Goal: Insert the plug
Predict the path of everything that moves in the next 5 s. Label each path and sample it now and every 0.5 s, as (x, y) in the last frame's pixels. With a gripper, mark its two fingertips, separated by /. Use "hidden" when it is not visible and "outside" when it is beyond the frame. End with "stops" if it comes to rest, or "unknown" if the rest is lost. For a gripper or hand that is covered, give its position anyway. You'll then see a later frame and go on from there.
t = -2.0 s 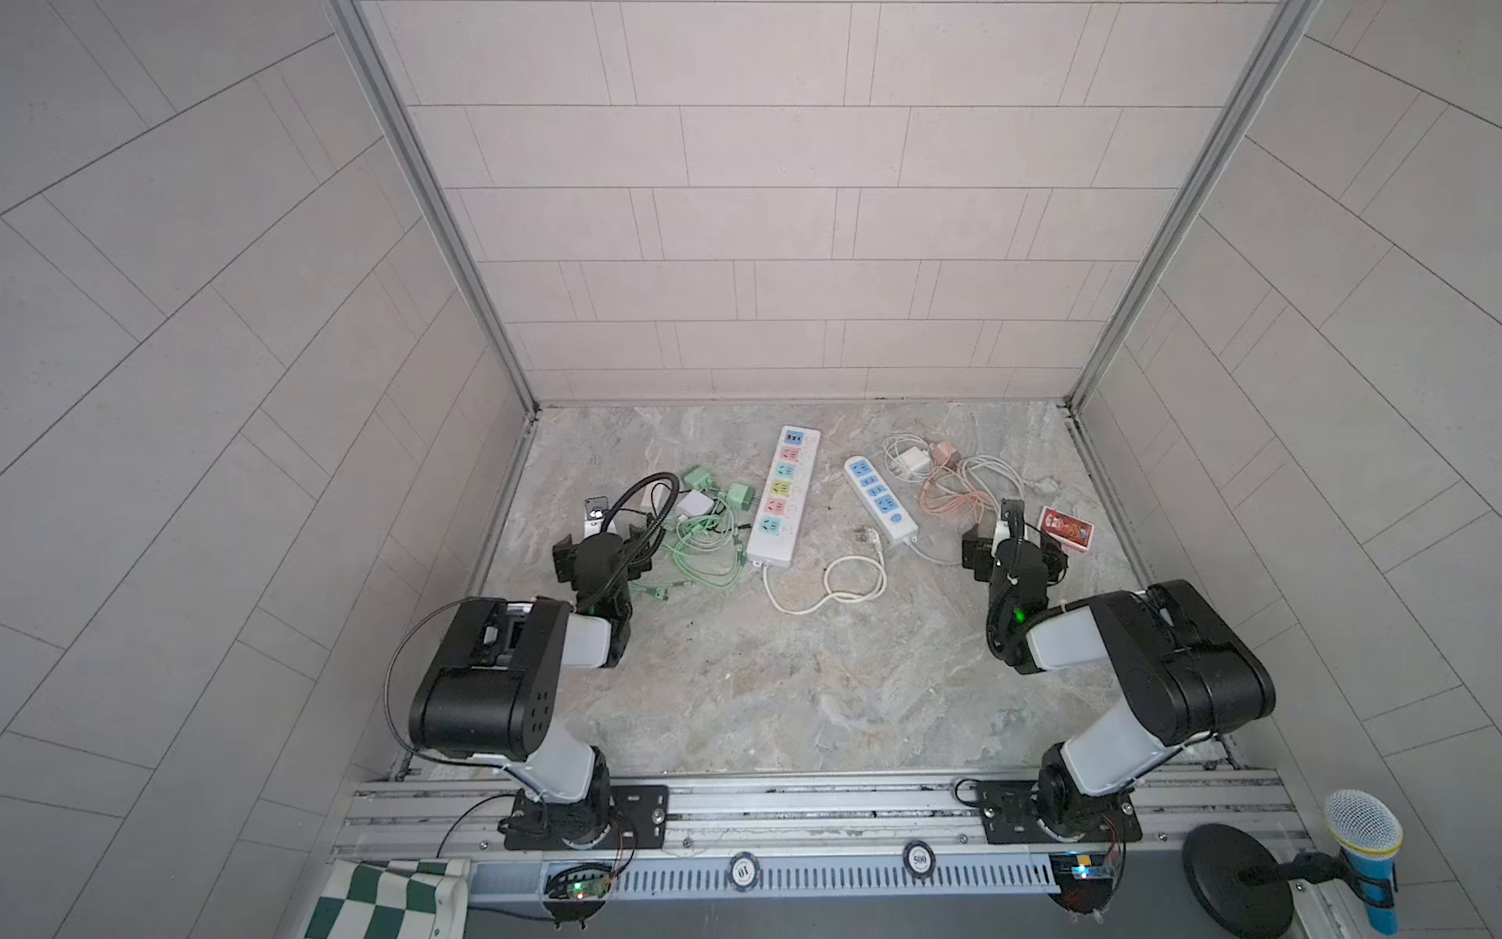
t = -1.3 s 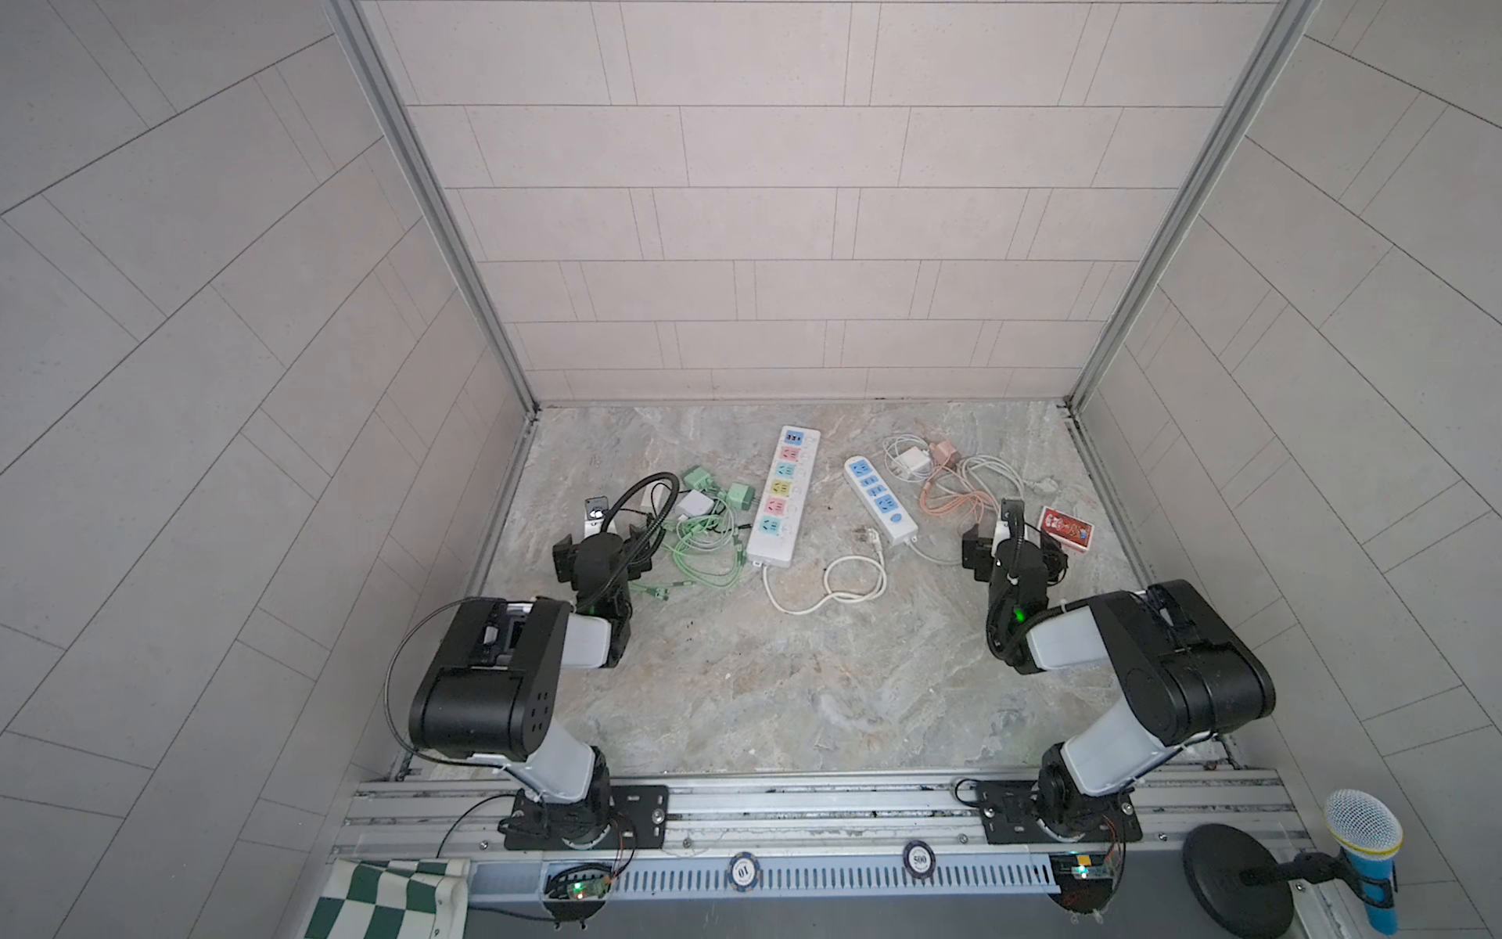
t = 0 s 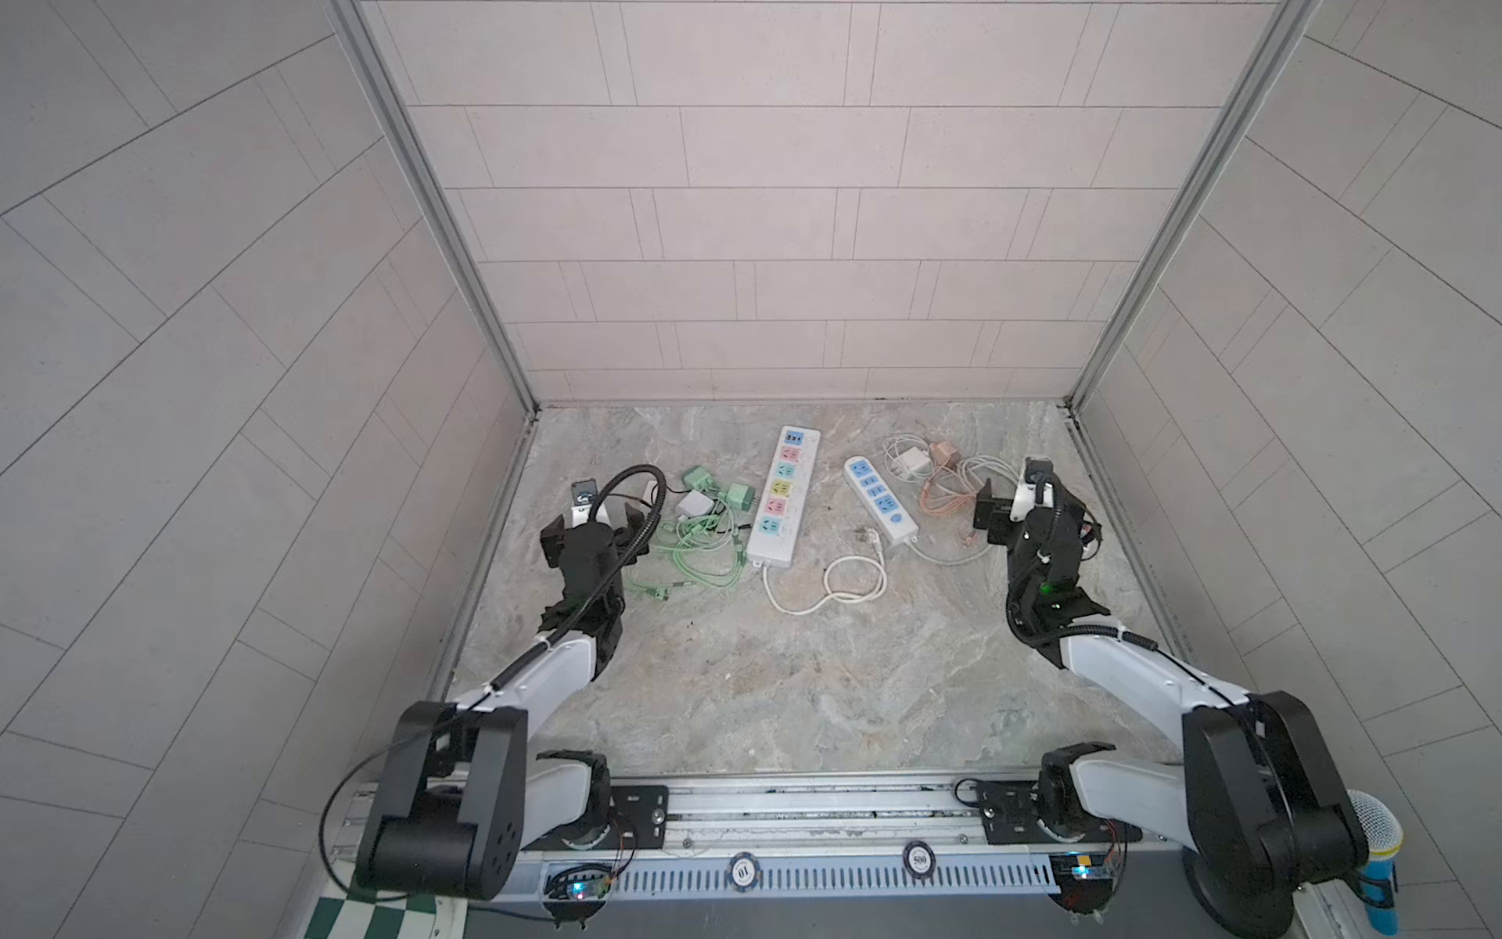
white power strip with blue sockets: (880, 500) (880, 500) (880, 500) (880, 500) (880, 500) (880, 500) (882, 500) (881, 511) (864, 545) (855, 595) (850, 650)
pink charger plug: (943, 455) (943, 455) (943, 455) hidden hidden hidden hidden hidden (943, 458) (941, 470) (939, 488)
left gripper: (554, 523)/(638, 509) (573, 528)/(634, 512) (615, 535)/(660, 528) (685, 519)/(724, 514) (701, 525)/(736, 522) (696, 536)/(731, 536) (695, 548)/(732, 546) (691, 553)/(728, 550) (676, 559)/(714, 555) (664, 573)/(701, 568) (655, 589)/(690, 584)
right gripper: (983, 486)/(1082, 507) (936, 493)/(995, 500) (889, 516)/(929, 514) (875, 506)/(913, 500) (859, 484)/(896, 475) (850, 485)/(890, 474) (858, 494)/(893, 483) (864, 511)/(893, 500) (848, 552)/(873, 537) (845, 606)/(864, 586) (849, 662)/(861, 639)

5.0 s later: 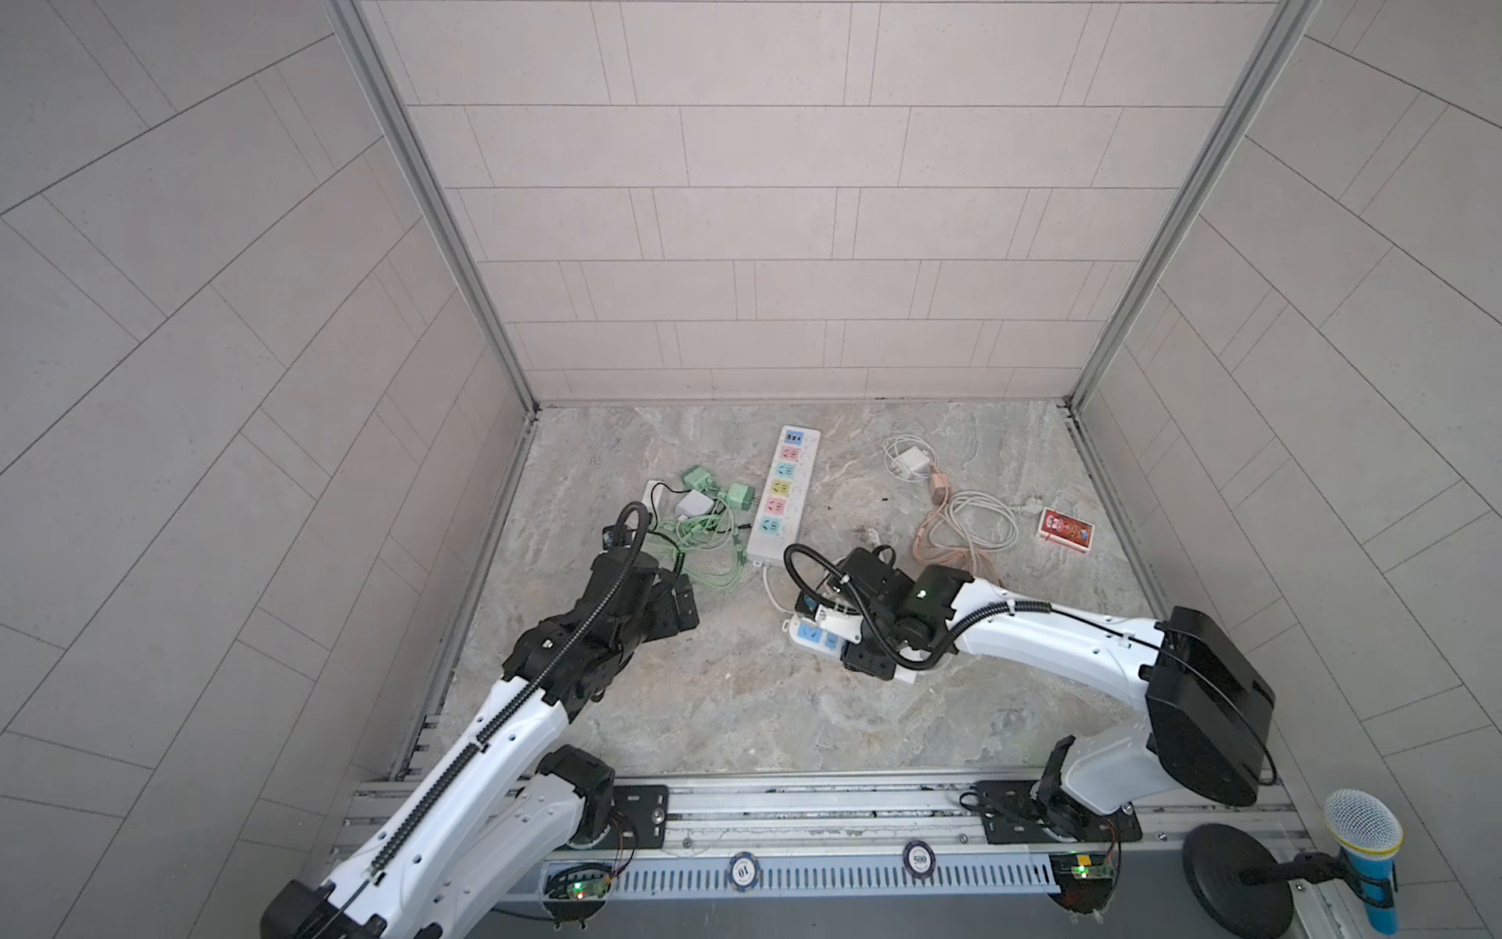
pink charger plug: (939, 488) (939, 488) (939, 488) (939, 488) hidden hidden hidden hidden (927, 458) (894, 462) (892, 457)
left gripper: (655, 589)/(690, 585) (652, 585)/(687, 580) (653, 579)/(688, 576) (680, 554)/(714, 549) (705, 516)/(735, 512) (715, 516)/(745, 513) (726, 516)/(754, 514) (762, 511)/(784, 512) (814, 502)/(829, 509) (878, 512)/(892, 523) (882, 492)/(894, 502)
right gripper: (850, 662)/(861, 639) (844, 668)/(858, 641) (837, 671)/(857, 640) (874, 577)/(902, 561) (902, 517)/(930, 510) (913, 503)/(938, 499) (923, 489)/(947, 488) (923, 476)/(943, 474) (918, 462)/(929, 458) (894, 465)/(901, 458) (894, 455)/(901, 448)

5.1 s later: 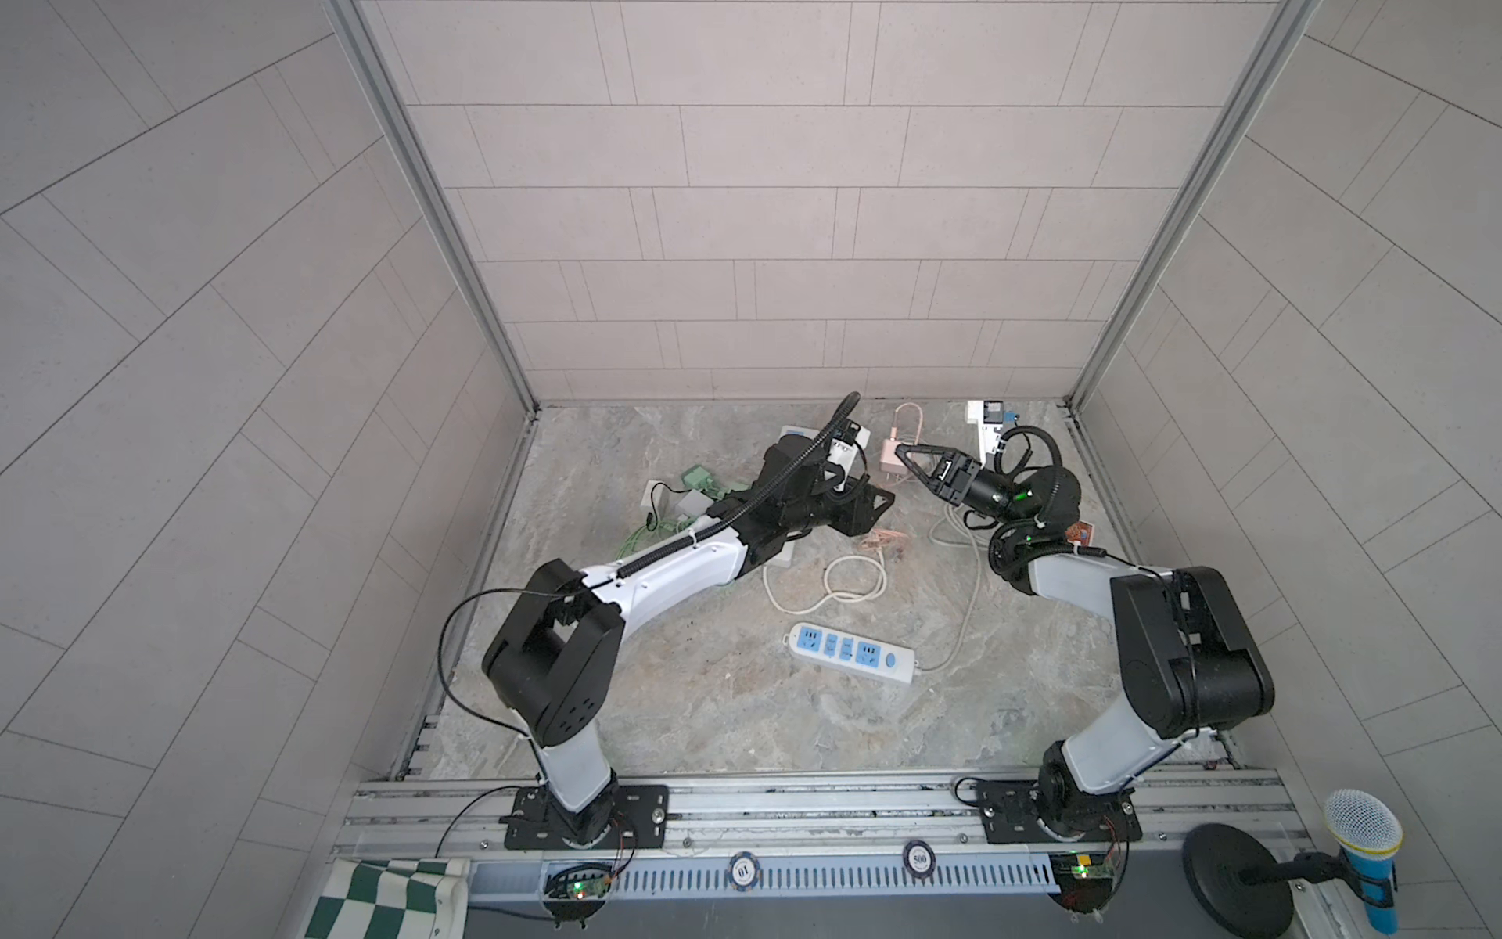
pink charger plug: (892, 455) (892, 454) (892, 453) (892, 453) (912, 470) (902, 474) (883, 474) (872, 481) (868, 491) stops
left gripper: (882, 488)/(894, 498) (888, 474)/(897, 484) (892, 465)/(899, 474) (894, 465)/(901, 474) (905, 480)/(912, 489) (893, 482)/(901, 491) (874, 480)/(883, 489) (864, 485)/(873, 495) (860, 496)/(869, 505) stops
right gripper: (894, 453)/(901, 446) (894, 457)/(901, 450) (894, 460)/(901, 453) (894, 458)/(901, 453) (892, 467)/(897, 453) (908, 481)/(911, 465) (928, 494)/(929, 480) (918, 500)/(919, 487) (888, 500)/(889, 489) (863, 500)/(866, 491) (862, 501)/(865, 492)

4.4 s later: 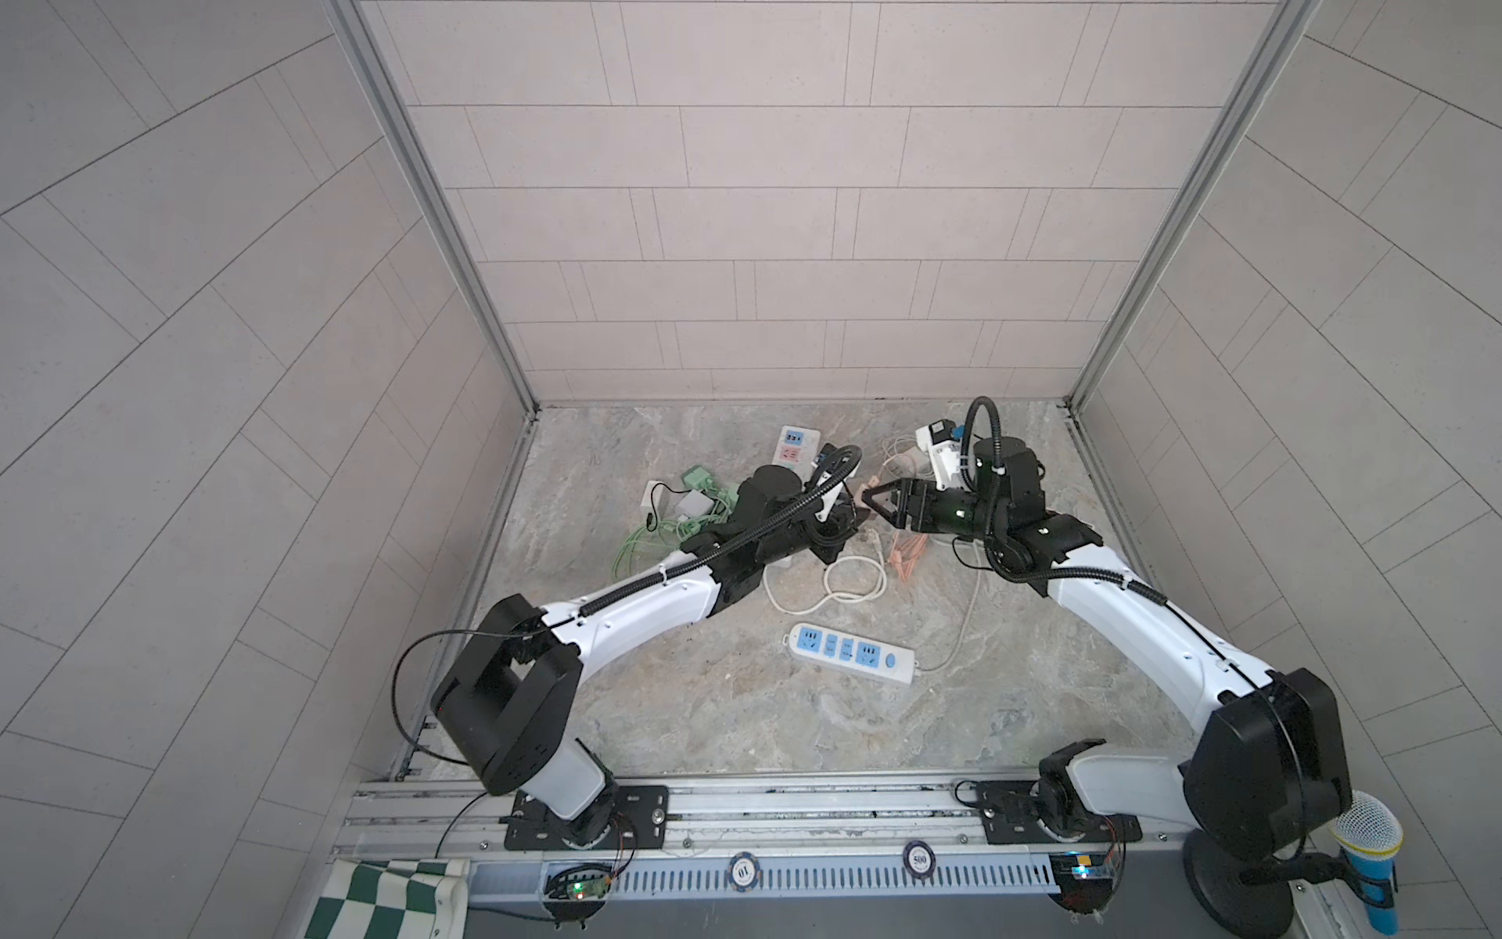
pink charger plug: (864, 500) (862, 501) (860, 502) (860, 514) (862, 573) (867, 611) (873, 635) hidden hidden hidden hidden
left gripper: (857, 505)/(866, 514) (856, 506)/(865, 516) (855, 508)/(864, 517) (845, 518)/(855, 527) (798, 560)/(811, 566) (776, 596)/(790, 601) (770, 627)/(784, 632) stops
right gripper: (864, 500)/(866, 491) (862, 501)/(865, 491) (860, 502)/(864, 492) (858, 514)/(864, 505) (855, 573)/(865, 563) (857, 609)/(869, 600) (861, 630)/(875, 623) (865, 639)/(881, 632) (860, 643)/(879, 636) stops

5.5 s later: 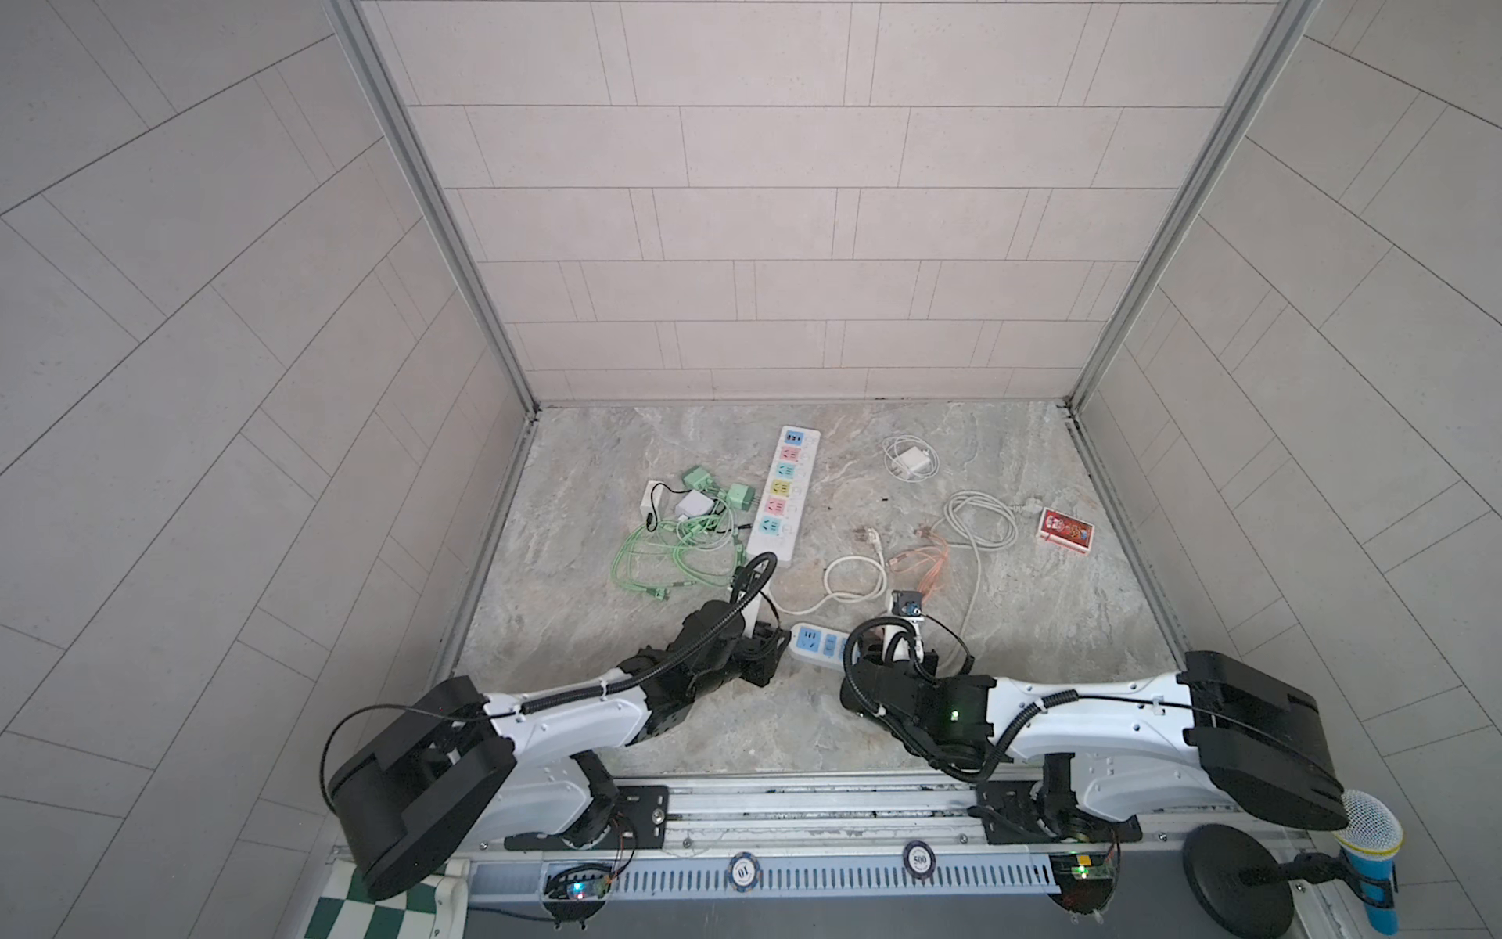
pink charger plug: hidden hidden (849, 650) (851, 648) (882, 646) (896, 647) stops
blue microphone on black stand: (1298, 869) (1298, 869) (1298, 869) (1298, 869) (1298, 869) (1298, 869) (1297, 845) (1296, 805) (1295, 765) stops
left gripper: (777, 624)/(789, 634) (770, 624)/(782, 632) (759, 624)/(773, 629) (757, 619)/(771, 624) (783, 594)/(797, 601) (807, 576)/(821, 583) (827, 561)/(842, 568) (846, 544)/(860, 553) (864, 528)/(878, 538) (847, 513)/(861, 522) (830, 498)/(844, 506)
right gripper: (859, 650)/(885, 646) (850, 651)/(878, 649) (835, 652)/(863, 652) (837, 650)/(865, 650) (868, 649)/(896, 649) (883, 644)/(914, 645) (894, 635)/(929, 640) (909, 626)/(949, 635) (925, 617)/(969, 629) (920, 599)/(961, 606) (916, 581)/(952, 582)

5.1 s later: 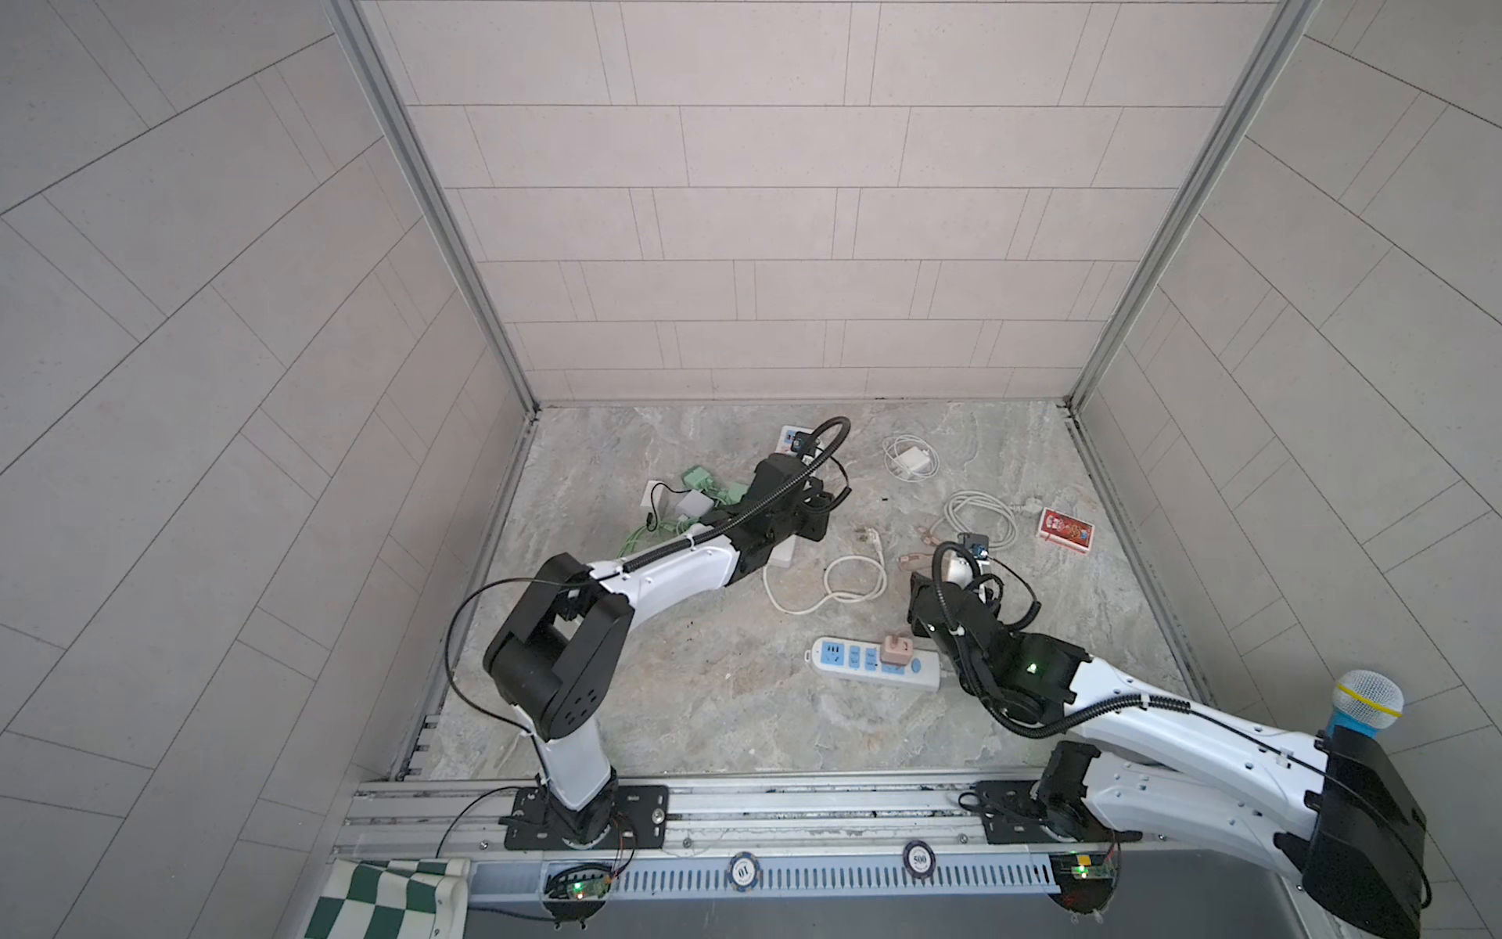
white charger plug: (911, 462) (911, 462) (911, 462) (909, 464) (908, 464) (906, 463) (908, 473) (910, 485) (913, 498) hidden (897, 472)
left gripper: (826, 495)/(840, 502) (812, 496)/(826, 502) (798, 497)/(813, 502) (788, 500)/(803, 504) (782, 502)/(798, 507) (784, 500)/(800, 505) (786, 499)/(802, 503) (788, 497)/(805, 502) (791, 495)/(807, 500) (805, 495)/(819, 500) (852, 493)/(864, 502)
right gripper: (915, 577)/(950, 577) (917, 525)/(947, 528) (920, 473)/(944, 479) (911, 454)/(935, 464) (903, 448)/(926, 460) (899, 448)/(923, 460) (899, 460)/(924, 470) (900, 474)/(925, 483) (901, 488)/(927, 495) (901, 483)/(922, 488) (887, 467)/(906, 472)

